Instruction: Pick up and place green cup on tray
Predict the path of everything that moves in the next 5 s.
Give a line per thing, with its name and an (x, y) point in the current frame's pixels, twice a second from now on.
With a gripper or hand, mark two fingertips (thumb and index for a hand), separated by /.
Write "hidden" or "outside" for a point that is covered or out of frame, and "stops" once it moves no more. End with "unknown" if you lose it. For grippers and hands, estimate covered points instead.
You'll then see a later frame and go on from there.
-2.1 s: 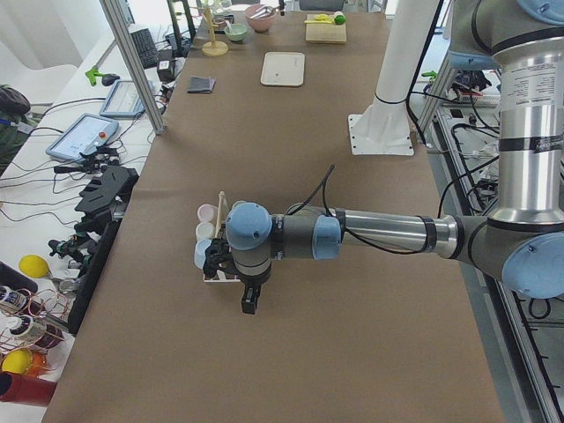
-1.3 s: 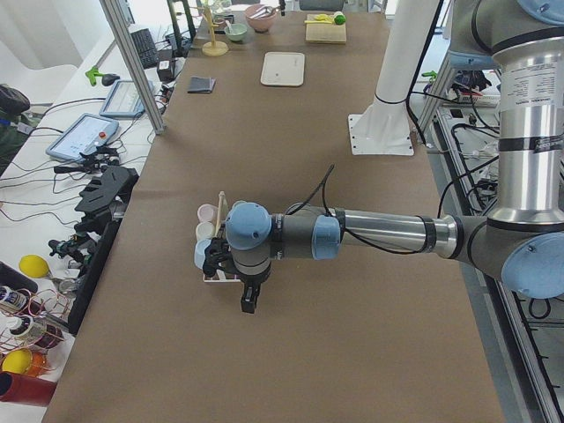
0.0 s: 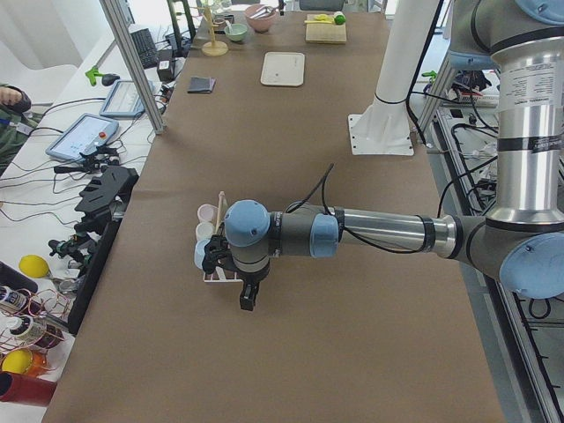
human hand: (11, 102)/(20, 98) (20, 113)/(31, 111) (29, 124)/(41, 125) (34, 130)/(47, 132) outside outside outside outside outside outside (13, 129)/(21, 133)
robot's left gripper: (252, 303)/(261, 271) (250, 302)/(260, 271) (244, 293)/(257, 263) (235, 265)/(254, 241) (236, 235)/(258, 219) (232, 205)/(256, 195) (233, 194)/(258, 193) (229, 186)/(254, 195) (226, 187)/(249, 200) (234, 188)/(255, 202) (240, 194)/(259, 206)
robot's right gripper: (281, 16)/(280, 9) (281, 15)/(279, 8) (282, 15)/(279, 7) (281, 15)/(279, 7) (281, 15)/(278, 7) (280, 19)/(277, 11) (275, 25)/(272, 17) (269, 42)/(268, 33) (270, 49)/(271, 41) (275, 51)/(278, 45) (285, 54)/(287, 47)

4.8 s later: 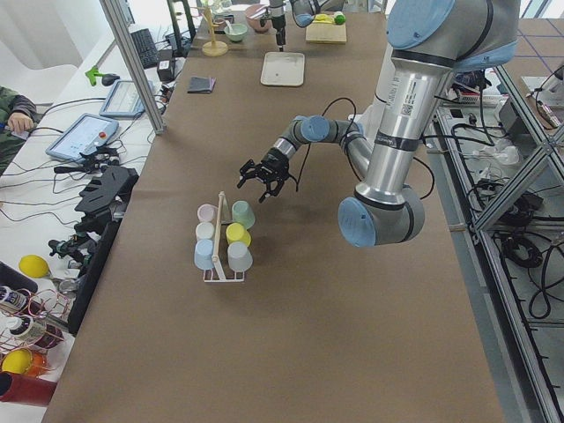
green cup: (243, 214) (243, 214) (243, 214) (243, 214) (243, 214) (243, 214) (243, 213) (241, 211) (239, 204) (238, 189) (235, 168)
cream tray: (283, 69) (283, 69) (282, 69) (280, 71) (277, 72) (277, 92) (277, 118) (279, 133) stops
human hand: (11, 129)/(18, 132) (17, 130)/(24, 134) (21, 131)/(28, 135) (21, 131)/(28, 135) (21, 131)/(28, 135) (21, 131)/(28, 135) (21, 131)/(28, 135) (21, 131)/(28, 135) (17, 127)/(24, 131) (5, 117)/(11, 120) outside
robot's left gripper: (239, 191)/(259, 204) (239, 196)/(258, 209) (236, 203)/(255, 216) (236, 209)/(254, 223) (233, 215)/(251, 229) (232, 218)/(250, 231) (233, 220)/(247, 231) (231, 217)/(243, 227) (229, 213)/(242, 224) (227, 198)/(241, 210) (223, 169)/(237, 181)
robot's right gripper: (283, 53)/(285, 46) (288, 56)/(289, 50) (288, 57)/(289, 52) (288, 55)/(288, 55) (284, 57)/(284, 56) (276, 74)/(276, 74) (282, 102)/(282, 102) (285, 112)/(285, 111) (278, 104)/(278, 101) (270, 67)/(272, 63) (286, 30)/(285, 24)

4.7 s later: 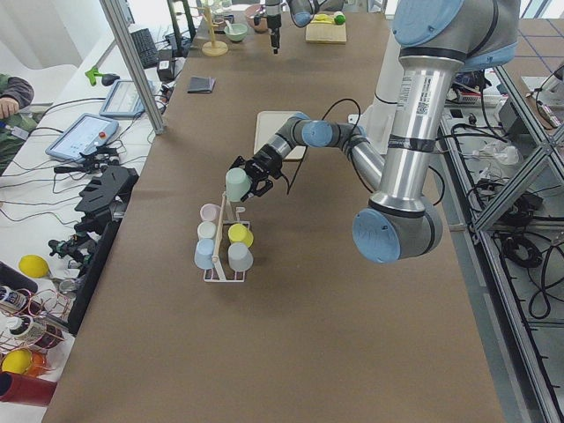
green cup: (237, 184) (234, 160) (232, 135) (234, 118) (243, 112) (258, 105) (267, 108) (271, 114) (274, 119) (277, 125) (280, 128)
robot's left gripper: (226, 189)/(240, 201) (222, 157)/(236, 169) (223, 129)/(236, 142) (220, 113)/(230, 127) (238, 103)/(250, 113) (252, 94)/(266, 99) (259, 100)/(273, 99) (267, 108)/(280, 105) (268, 112)/(280, 108) (268, 116)/(279, 112) (267, 117)/(278, 113)
robot's right gripper: (276, 55)/(277, 50) (288, 19)/(287, 13) (288, 6)/outside (286, 5)/outside (287, 6)/outside (288, 6)/outside stops

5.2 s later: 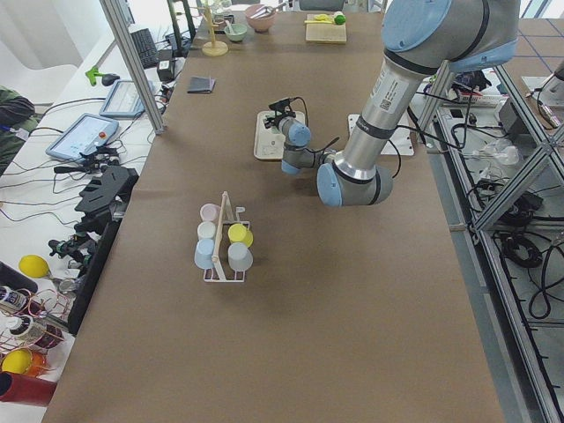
human hand: outside outside outside (1, 121)/(4, 119) outside outside outside outside outside outside (33, 86)/(43, 86)
robot's left gripper: (267, 117)/(278, 113) (269, 117)/(280, 113) (266, 124)/(283, 117) (267, 127)/(284, 121) (268, 119)/(286, 112) (263, 111)/(281, 105) (251, 109)/(269, 107) (237, 124)/(254, 125) (234, 132)/(250, 134) (224, 139)/(242, 135) (209, 166)/(226, 150)

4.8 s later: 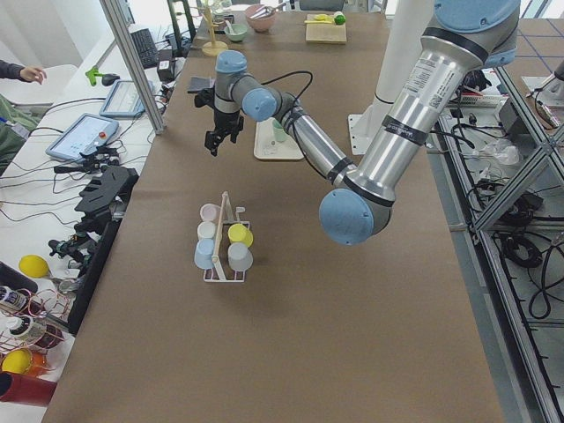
human hand: (32, 81)/(42, 83) (34, 93)/(45, 92) (37, 105)/(48, 101) (39, 115)/(50, 108) (39, 115)/(50, 108) (32, 119)/(43, 113) (17, 126)/(28, 123) (6, 132)/(16, 132) (8, 136)/(14, 140) (10, 140)/(13, 149) (12, 144)/(12, 156)
robot's left gripper: (215, 154)/(233, 143) (205, 190)/(218, 167) (216, 249)/(225, 221) (247, 303)/(255, 271) (261, 317)/(268, 284) (256, 314)/(265, 281) stops

